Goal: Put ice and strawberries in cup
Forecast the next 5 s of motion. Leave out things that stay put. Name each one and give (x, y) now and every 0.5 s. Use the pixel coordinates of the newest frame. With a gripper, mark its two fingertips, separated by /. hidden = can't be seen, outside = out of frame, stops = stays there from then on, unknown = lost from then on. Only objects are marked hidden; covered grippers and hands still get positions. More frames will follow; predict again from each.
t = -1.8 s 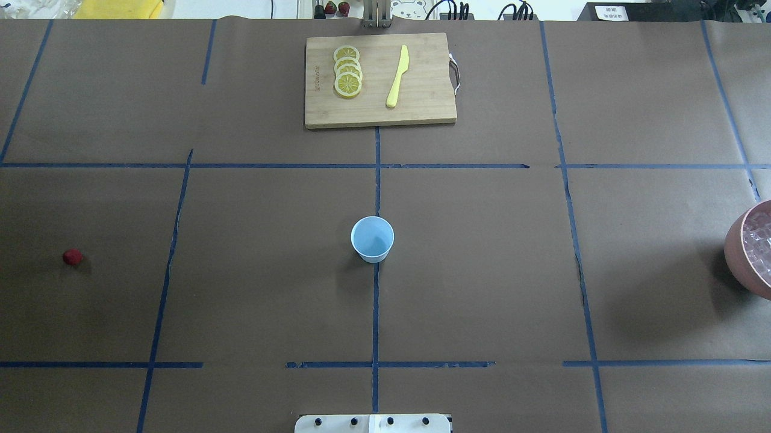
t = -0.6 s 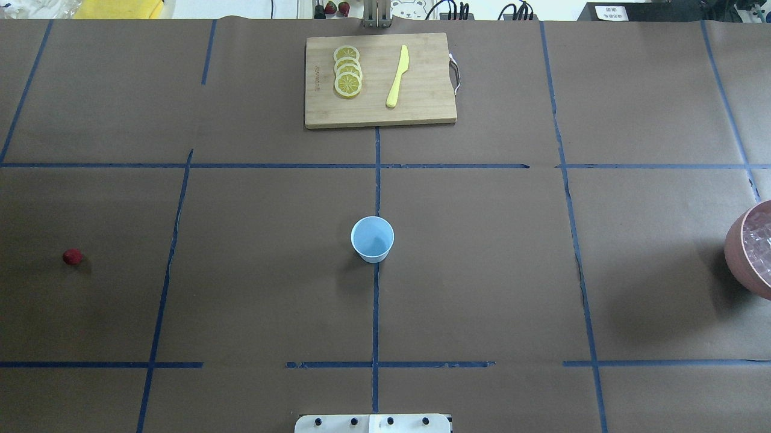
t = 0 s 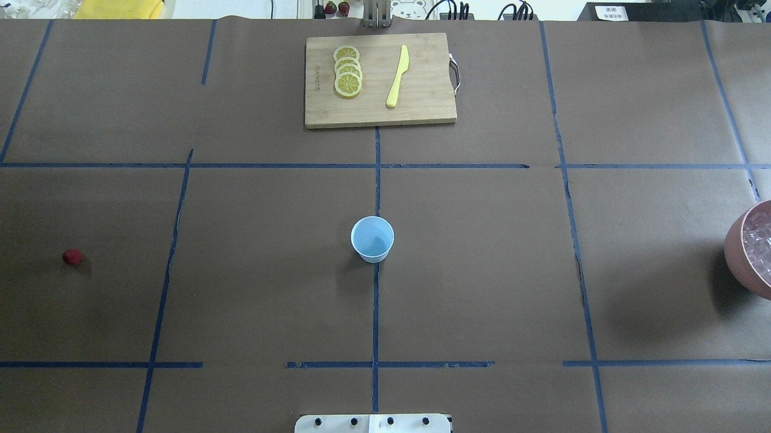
robot's right gripper: outside outside outside (770, 227)/outside (768, 233)/outside (769, 236)/outside (766, 239)/outside (764, 242)/outside (765, 243)/outside (770, 248)/outside outside

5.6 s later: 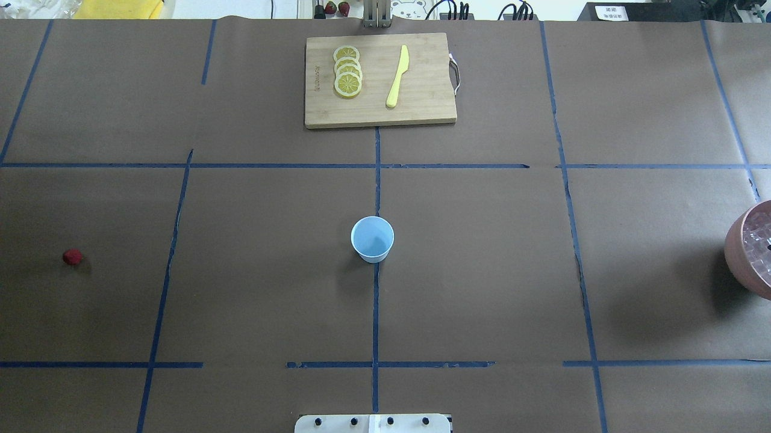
clear ice cube: (765, 250) (765, 250) (765, 250) (766, 245) (761, 228) (742, 187) (628, 197) (485, 222) (410, 238) (387, 239) (378, 237)
robot's right gripper: (770, 250)/outside (770, 251)/outside (769, 253)/outside (770, 249)/outside outside (761, 197)/(770, 191) (632, 182)/(643, 179) (476, 224)/(488, 222) (395, 243)/(408, 242) (374, 242)/(386, 241) (372, 239)/(384, 238)

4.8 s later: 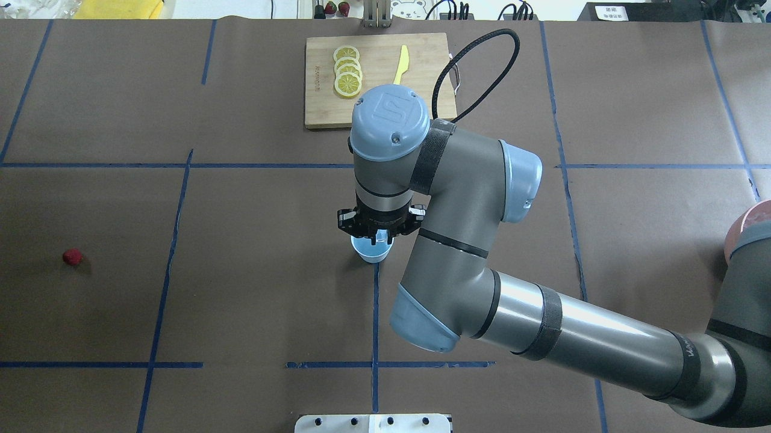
robot's right gripper: (374, 240)/(386, 239) (368, 241)/(380, 240) (358, 241)/(380, 239) (350, 231)/(396, 228) (414, 204)/(468, 204) (520, 193)/(577, 199) (625, 198)/(685, 206) (741, 219)/outside outside outside outside

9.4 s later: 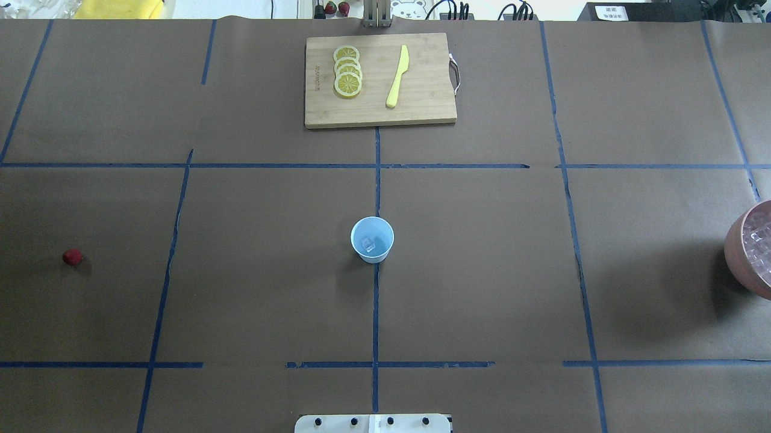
clear ice cube: hidden hidden (494, 216) (460, 224) (395, 239) (370, 246) (373, 247) stops
robot's right gripper: outside (733, 197)/(745, 195) (560, 204)/(573, 203) (420, 230)/(432, 230) (365, 241)/(376, 241) (363, 246)/(375, 246) (352, 235)/(396, 237) (434, 203)/(488, 207) (557, 202)/(614, 197) (686, 190)/(739, 169) outside

